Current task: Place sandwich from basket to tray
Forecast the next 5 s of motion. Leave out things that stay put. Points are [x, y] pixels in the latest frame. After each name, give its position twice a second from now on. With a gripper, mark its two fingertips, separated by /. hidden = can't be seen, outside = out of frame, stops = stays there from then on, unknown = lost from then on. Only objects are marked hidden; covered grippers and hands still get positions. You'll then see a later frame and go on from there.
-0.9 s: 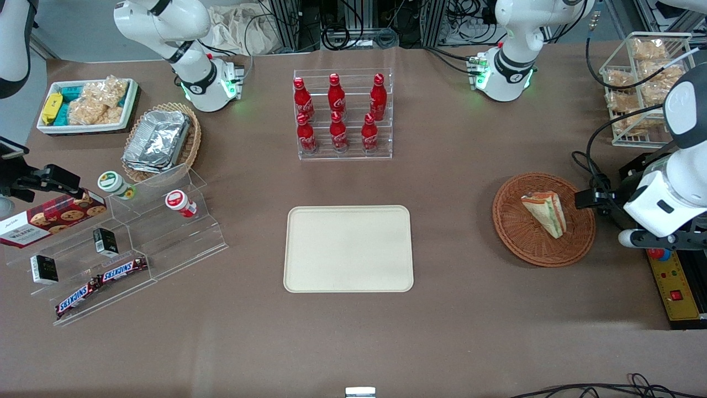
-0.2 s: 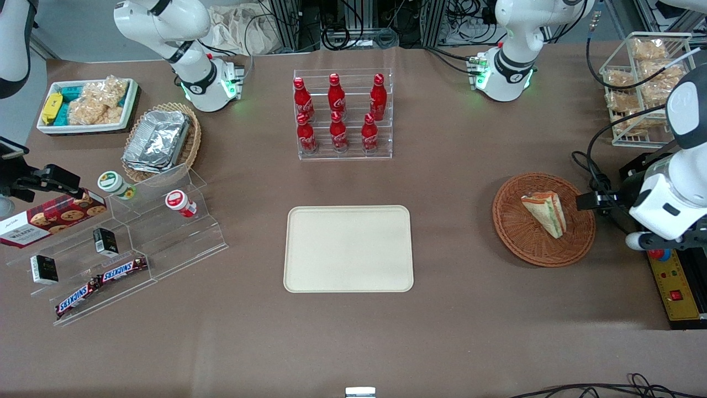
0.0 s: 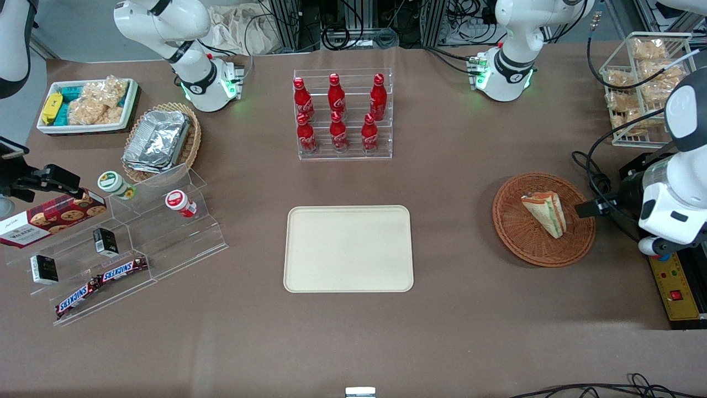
wrapped triangular sandwich: [547, 213] [547, 213] [547, 213] [547, 213] [547, 213] [547, 213] [547, 213] [548, 215] [551, 222] [544, 230] [476, 235]
gripper: [580, 218]/[618, 204] [563, 233]/[589, 211] [556, 232]/[575, 209] [547, 226]/[564, 203] [546, 221]/[562, 198] [549, 219]/[566, 196] [548, 217]/[566, 195] [546, 220]/[557, 206] [556, 225]/[561, 218] [553, 232]/[557, 228] [476, 235]/[481, 233]

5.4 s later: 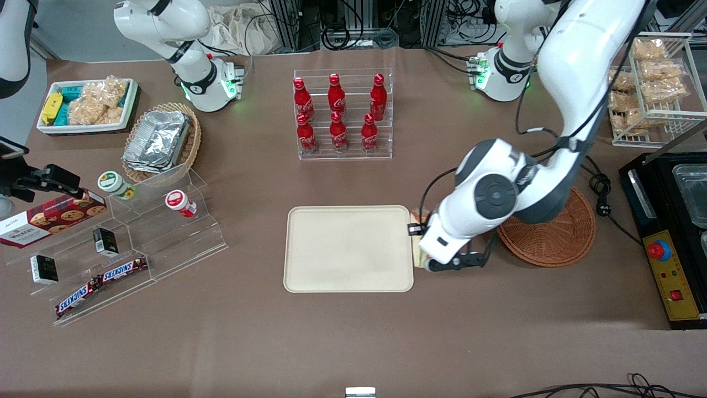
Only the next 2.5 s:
wrapped triangular sandwich: [424, 239] [395, 251] [391, 255] stops
gripper: [421, 239]/[426, 238] [392, 252]/[397, 251] [382, 258]/[396, 257] [393, 253]/[426, 250] [471, 241]/[507, 233] [525, 206]/[563, 202]

